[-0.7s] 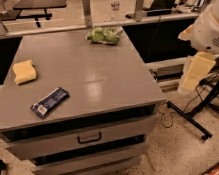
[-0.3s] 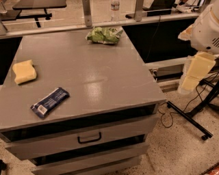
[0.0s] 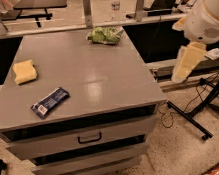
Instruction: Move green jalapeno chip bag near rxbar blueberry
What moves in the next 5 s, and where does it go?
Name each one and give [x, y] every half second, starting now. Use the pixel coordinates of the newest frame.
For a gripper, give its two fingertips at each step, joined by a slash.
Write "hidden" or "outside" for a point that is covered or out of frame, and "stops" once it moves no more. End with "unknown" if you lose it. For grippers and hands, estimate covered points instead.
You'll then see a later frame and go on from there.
green jalapeno chip bag: [104, 36] [104, 36] [104, 36] [104, 36] [104, 36] [104, 36] [104, 36] [102, 37] [100, 37] [96, 39] [88, 46]
robot gripper with yellow fingers: [177, 81]/[173, 27] [158, 61]/[156, 12] [143, 52]/[142, 11] [130, 49]/[131, 15] [120, 49]/[123, 18] [111, 48]/[115, 22] [110, 45]/[112, 30] [111, 42]/[112, 34] [111, 37]/[112, 31] [108, 34]/[109, 30] [101, 40]/[101, 35]

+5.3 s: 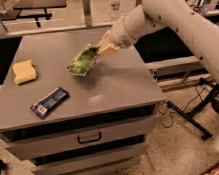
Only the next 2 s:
green jalapeno chip bag: [84, 60] [80, 68] [77, 72] [78, 73] [78, 73]
robot gripper with yellow fingers: [98, 53]/[97, 48] [95, 64]/[94, 58] [93, 69]/[92, 63] [98, 78]/[95, 50] [111, 79]/[104, 32]

